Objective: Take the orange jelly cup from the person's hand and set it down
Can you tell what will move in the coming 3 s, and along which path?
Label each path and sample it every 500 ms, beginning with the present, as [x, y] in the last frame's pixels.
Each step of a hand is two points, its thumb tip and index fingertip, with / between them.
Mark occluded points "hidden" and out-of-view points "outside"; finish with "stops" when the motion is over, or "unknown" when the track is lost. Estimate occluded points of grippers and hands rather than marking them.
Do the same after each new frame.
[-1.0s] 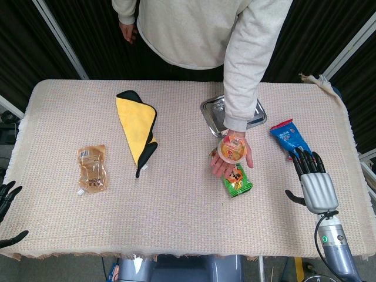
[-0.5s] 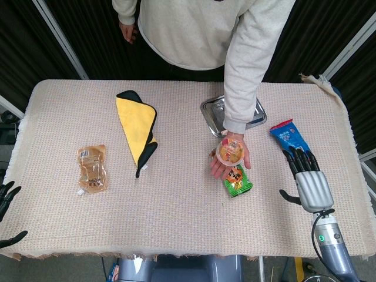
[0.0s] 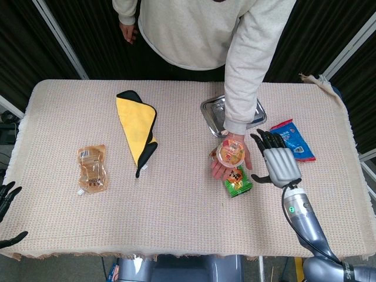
orange jelly cup: [231, 153] [229, 152] [229, 152] [235, 151] [276, 167] [283, 183] [275, 182]
right robot hand: [252, 175]/[251, 135] [231, 175]/[229, 136] [223, 169]/[221, 138] [227, 164]/[227, 137] [266, 178]/[268, 152] [274, 194]/[275, 170] [282, 194]/[282, 165]

